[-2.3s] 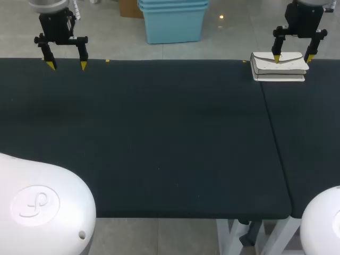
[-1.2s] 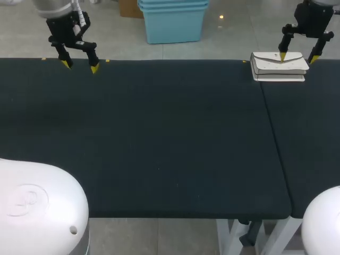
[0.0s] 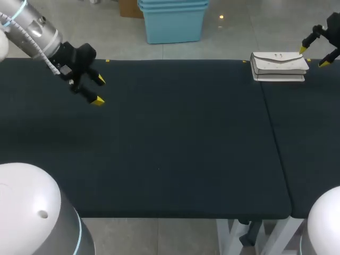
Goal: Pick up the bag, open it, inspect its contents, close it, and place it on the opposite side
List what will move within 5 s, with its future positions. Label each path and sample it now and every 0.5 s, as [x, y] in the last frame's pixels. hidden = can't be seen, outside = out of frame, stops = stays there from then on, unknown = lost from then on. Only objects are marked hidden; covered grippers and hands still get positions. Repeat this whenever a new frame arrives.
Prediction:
white handbag: [279, 66] [279, 66] [279, 66] [279, 66] [276, 67] [269, 71] [262, 78] [247, 88] [228, 102] [217, 109] [209, 111]
robot's left gripper: [100, 91] [99, 91] [107, 95] stops
robot's right gripper: [312, 57] [311, 58] [313, 60] [305, 64] [300, 65] [292, 74] [286, 77] [275, 84] [255, 98] [244, 105] [240, 109]

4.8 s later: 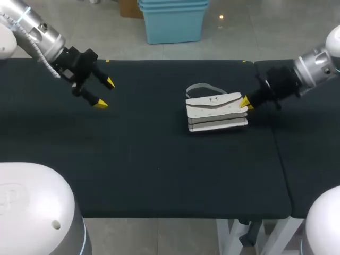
white handbag: [216, 109] [198, 113] [184, 115] [172, 117] stops
robot's left gripper: [107, 94] [107, 94] [107, 94] [107, 94] [107, 94] [107, 94] [107, 94] [110, 94] [119, 92] [129, 95] [134, 99]
robot's right gripper: [245, 106] [225, 117] [211, 122] [200, 122] [202, 119] [211, 108] [208, 104] [204, 99] [203, 104] [200, 111] [192, 125]

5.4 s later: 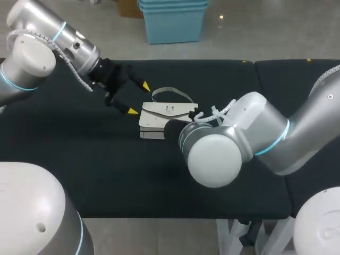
robot's left gripper: [140, 100] [146, 97] [148, 99] [149, 99] [150, 97] [152, 106] [156, 107] [158, 107] [158, 96] [157, 93] [160, 97]

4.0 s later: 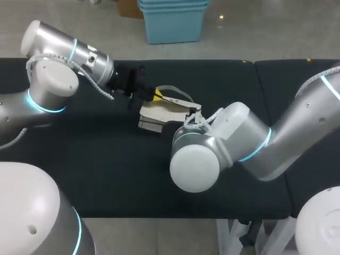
white handbag: [169, 115] [169, 116] [169, 117] [169, 116] [169, 115] [168, 113] [167, 106] [167, 100] stops
robot's left gripper: [158, 96] [157, 93] [160, 97] [163, 98] [166, 97] [165, 95] [164, 84] [162, 74] stops
robot's right gripper: [190, 125] [191, 126] [191, 126] [191, 126] [191, 126] [192, 125] [190, 117] [192, 108] [191, 90] [189, 85] [185, 89]

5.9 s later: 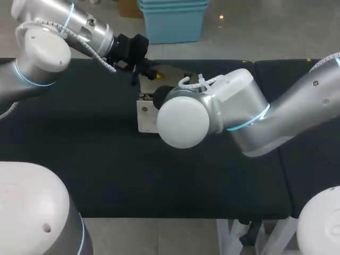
robot's right gripper: [185, 93] [183, 96] [182, 99] [183, 99] [184, 95] [184, 101] [185, 98] [183, 96] [180, 97] [176, 95] [183, 97]

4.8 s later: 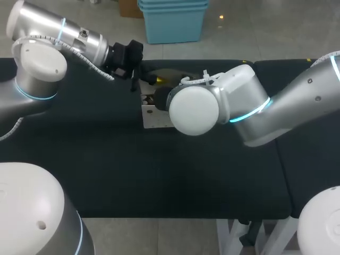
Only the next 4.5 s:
white handbag: [171, 99] [172, 99] [173, 99] [173, 99] [173, 99] [173, 99] [173, 99] [172, 99] [168, 102] [165, 105]
robot's right gripper: [181, 97] [189, 97] [189, 100] [190, 104] [189, 105] [189, 105] [189, 104] [188, 97] [190, 84] [191, 95]

